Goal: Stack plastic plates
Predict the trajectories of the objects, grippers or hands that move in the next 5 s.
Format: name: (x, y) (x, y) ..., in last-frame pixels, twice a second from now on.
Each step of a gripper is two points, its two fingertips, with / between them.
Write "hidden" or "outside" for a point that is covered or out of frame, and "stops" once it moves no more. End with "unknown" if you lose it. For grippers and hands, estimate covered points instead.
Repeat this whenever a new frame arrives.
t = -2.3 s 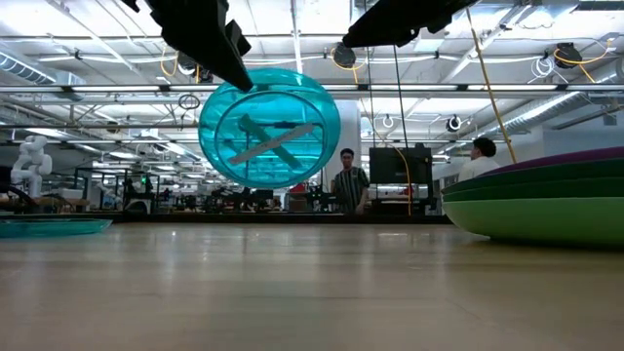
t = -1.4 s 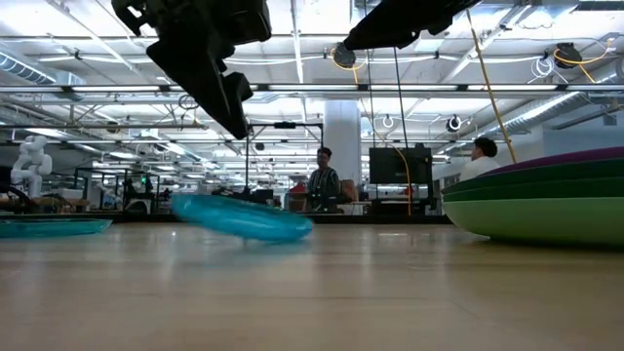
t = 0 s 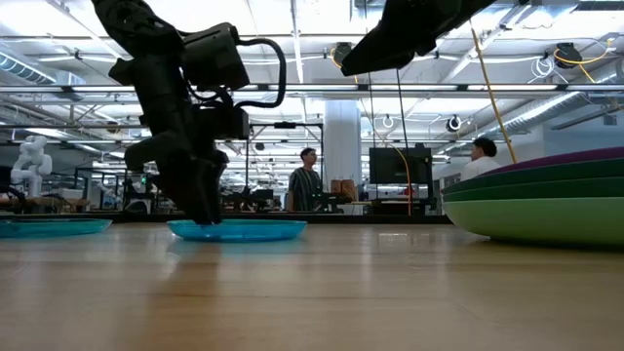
translucent teal plate: (237, 230) (237, 230) (237, 230) (237, 230) (237, 230) (235, 230) (249, 205) (266, 174) (283, 142) (288, 197) (292, 229)
translucent blue plate: (237, 228) (237, 228) (237, 228) (237, 228) (237, 228) (235, 228) (249, 203) (266, 172) (283, 140) (288, 195) (292, 227)
robot's left gripper: (221, 222)/(210, 227) (239, 186)/(230, 187) (212, 137)/(206, 139) (208, 105)/(209, 108) (195, 110)/(198, 114) (195, 110)/(199, 114) (197, 107)/(201, 111) (197, 107)/(201, 111) (197, 107)/(201, 111) (198, 106)/(202, 109) (193, 167)/(189, 166)
robot's right gripper: (344, 65)/(343, 72) (334, 118)/(340, 124) (299, 165)/(307, 170) (250, 177)/(258, 177) (255, 201)/(263, 201) (264, 228)/(271, 226) (265, 227)/(267, 226) (268, 169)/(268, 169) (295, 121)/(295, 121) (275, 110)/(282, 110) (363, 205)/(366, 205)

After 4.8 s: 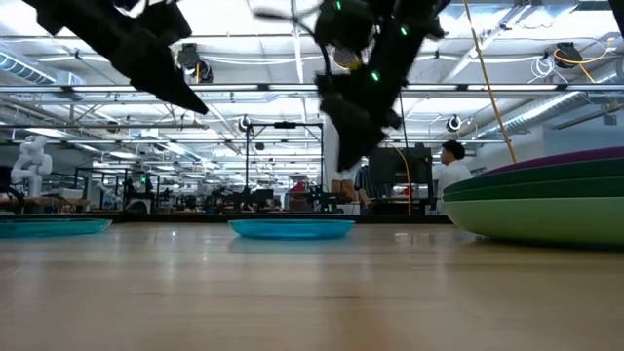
translucent teal plate: (292, 229) (292, 229) (292, 229) (272, 229) (272, 229) (272, 229) (273, 229) (273, 226) (299, 199) (311, 233) (311, 233)
translucent blue plate: (292, 227) (292, 227) (292, 227) (272, 227) (272, 227) (272, 227) (273, 227) (273, 224) (339, 153) (402, 226) (402, 226)
robot's left gripper: (209, 113)/(205, 109) (196, 225)/(192, 228) (232, 218)/(232, 220) (243, 138)/(244, 138) (179, 148)/(177, 148) (167, 215)/(166, 215) (200, 238)/(200, 238) (221, 232)/(221, 232) (235, 97)/(235, 97) (178, 128)/(178, 128) (179, 131)/(179, 131)
robot's right gripper: (339, 172)/(347, 171) (373, 229)/(373, 228) (355, 230)/(355, 230) (352, 134)/(352, 134) (393, 176)/(393, 176) (376, 208)/(376, 208) (349, 236)/(349, 236) (331, 224)/(331, 224) (346, 97)/(346, 97) (390, 106)/(390, 106) (390, 125)/(390, 125)

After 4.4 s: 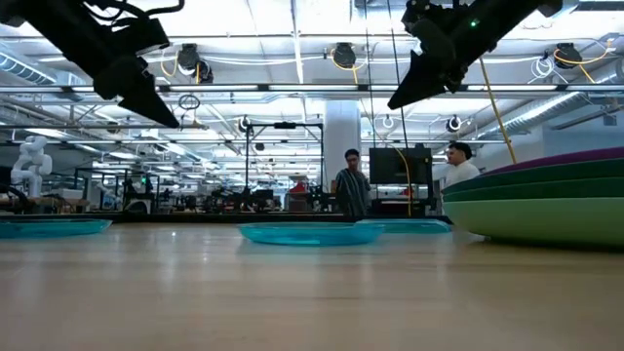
translucent teal plate: (311, 233) (311, 233) (311, 233) (311, 233) (311, 233) (307, 233) (306, 226) (373, 145) (440, 154) (506, 163) (541, 172)
robot's left gripper: (179, 126)/(179, 126) (179, 128)/(179, 128) (194, 138)/(194, 138) (198, 136)/(198, 136) stops
robot's right gripper: (389, 105)/(389, 105) (392, 119)/(392, 119) (367, 158)/(372, 162) (354, 212)/(367, 214) (347, 234)/(357, 235) (342, 232)/(345, 232) (339, 215)/(339, 215) (382, 137)/(382, 137) (498, 110)/(498, 110) (560, 145)/(560, 145) (553, 145)/(555, 149)

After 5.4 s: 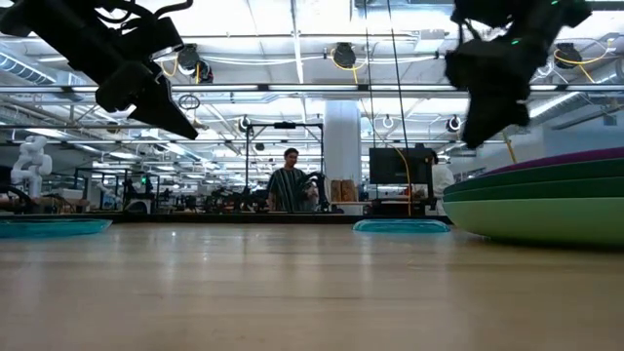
translucent blue plate: (402, 226) (402, 226) (402, 226) (402, 226) (402, 226) (402, 226) (400, 226) (384, 226) (384, 226) (353, 227) (331, 227)
robot's left gripper: (199, 135)/(199, 135) (205, 131)/(205, 131) (205, 131)/(205, 131) (205, 131)/(205, 131) (205, 131)/(205, 131) (203, 130)/(203, 130) (203, 130)/(203, 130) (203, 130)/(203, 130) (203, 130)/(203, 130) (203, 130)/(203, 130) (208, 124)/(208, 124)
robot's right gripper: (464, 140)/(469, 146) (414, 188)/(418, 188) (392, 212)/(392, 212) (378, 210)/(378, 210) (375, 209)/(375, 209) (371, 208)/(371, 208) (369, 223)/(369, 223) (303, 191)/(303, 192) (425, 197)/(425, 196) (347, 204)/(347, 204) (333, 191)/(333, 191)

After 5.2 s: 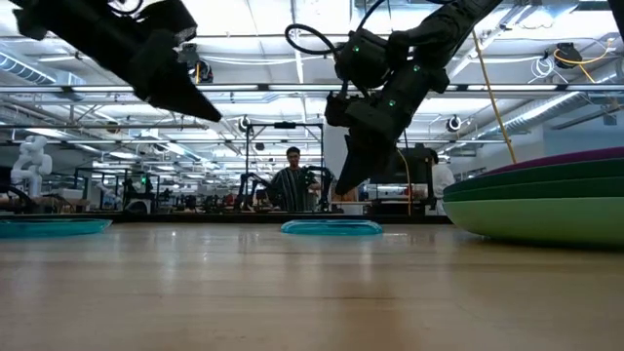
robot's left gripper: (222, 118)/(222, 118) (254, 155)/(254, 155) (257, 154)/(257, 154) (256, 179)/(256, 179) (271, 195)/(271, 195) (277, 216)/(277, 216) (287, 225)/(287, 225) (281, 231)/(281, 231) (282, 230)/(282, 230) (275, 235)/(275, 235) (283, 228)/(283, 228)
robot's right gripper: (338, 193)/(338, 193) (344, 177)/(344, 177) (379, 199)/(379, 199) (388, 206)/(388, 206) (391, 217)/(391, 217) (379, 210)/(379, 210) (384, 215)/(385, 215) (383, 223)/(384, 223) (382, 223)/(382, 223) (387, 228)/(387, 228) (375, 221)/(376, 221)

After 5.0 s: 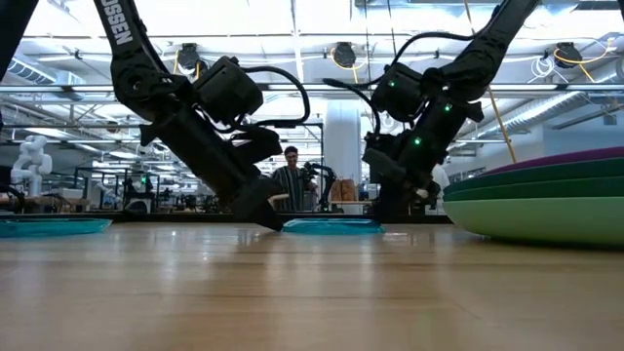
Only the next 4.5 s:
translucent blue plate: (332, 226) (337, 227) (336, 227) (331, 226) (325, 196) (305, 112) (284, 222) (286, 225) stops
robot's left gripper: (283, 228)/(283, 228) (277, 221)/(277, 221) (277, 232)/(277, 232) (279, 231)/(279, 231) (280, 224)/(280, 224) (258, 42)/(258, 42) (226, 13)/(226, 13) (204, 108)/(204, 108) (235, 128)/(235, 128) (221, 142)/(221, 142)
robot's right gripper: (375, 221)/(376, 221) (378, 216)/(379, 216) (385, 224)/(385, 224) (378, 232)/(378, 232) (370, 222)/(370, 222) (353, 75)/(353, 75) (381, 67)/(381, 67) (395, 140)/(395, 140) (340, 173)/(340, 173) (327, 217)/(336, 219)

